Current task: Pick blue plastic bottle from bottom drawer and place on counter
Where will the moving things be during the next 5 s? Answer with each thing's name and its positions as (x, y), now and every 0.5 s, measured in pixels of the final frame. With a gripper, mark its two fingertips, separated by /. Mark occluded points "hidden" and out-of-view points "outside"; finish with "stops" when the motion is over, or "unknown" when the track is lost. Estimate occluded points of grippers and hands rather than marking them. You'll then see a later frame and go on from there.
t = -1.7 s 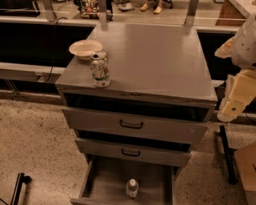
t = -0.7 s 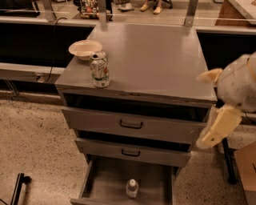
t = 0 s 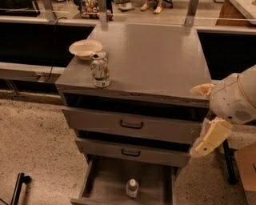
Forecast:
robot gripper: (191, 90)/(193, 154) (172, 119)/(169, 180) (160, 134)/(155, 192) (151, 143)/(145, 197) (144, 149)/(137, 200) (140, 155)/(133, 203) (139, 165)/(134, 203) (142, 168)/(134, 203) (143, 167)/(132, 203) (144, 165)/(131, 201) (145, 164)/(131, 197)

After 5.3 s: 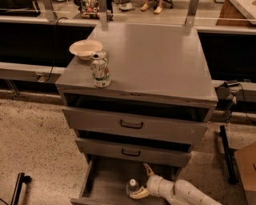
clear plastic water bottle: (132, 189) (132, 189) (132, 189) (134, 185) (140, 182) (147, 181) (152, 186) (162, 172) (181, 147) (187, 128) (192, 109)
robot gripper: (144, 164)/(131, 196) (141, 165)/(130, 196) (137, 168)/(128, 194) (136, 173)/(131, 188) (143, 171)/(137, 185) (150, 169)/(145, 186) (154, 171)/(152, 194) (164, 155)/(164, 181) (183, 128)/(182, 155) (189, 110)/(187, 133) (196, 92)/(191, 111)

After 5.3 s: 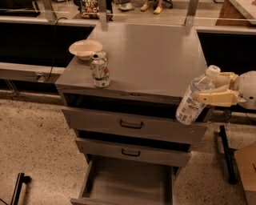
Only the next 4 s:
clear plastic water bottle: (196, 97) (192, 81) (183, 66) (170, 64) (162, 59) (157, 53) (153, 51) (156, 51) (159, 52)
robot gripper: (200, 80)/(194, 96) (195, 61)/(189, 78) (184, 46)/(178, 61) (171, 47)/(165, 58) (163, 44)/(156, 54) (157, 38)/(150, 49) (153, 36)/(146, 47) (158, 32)/(143, 52) (164, 28)/(141, 57)

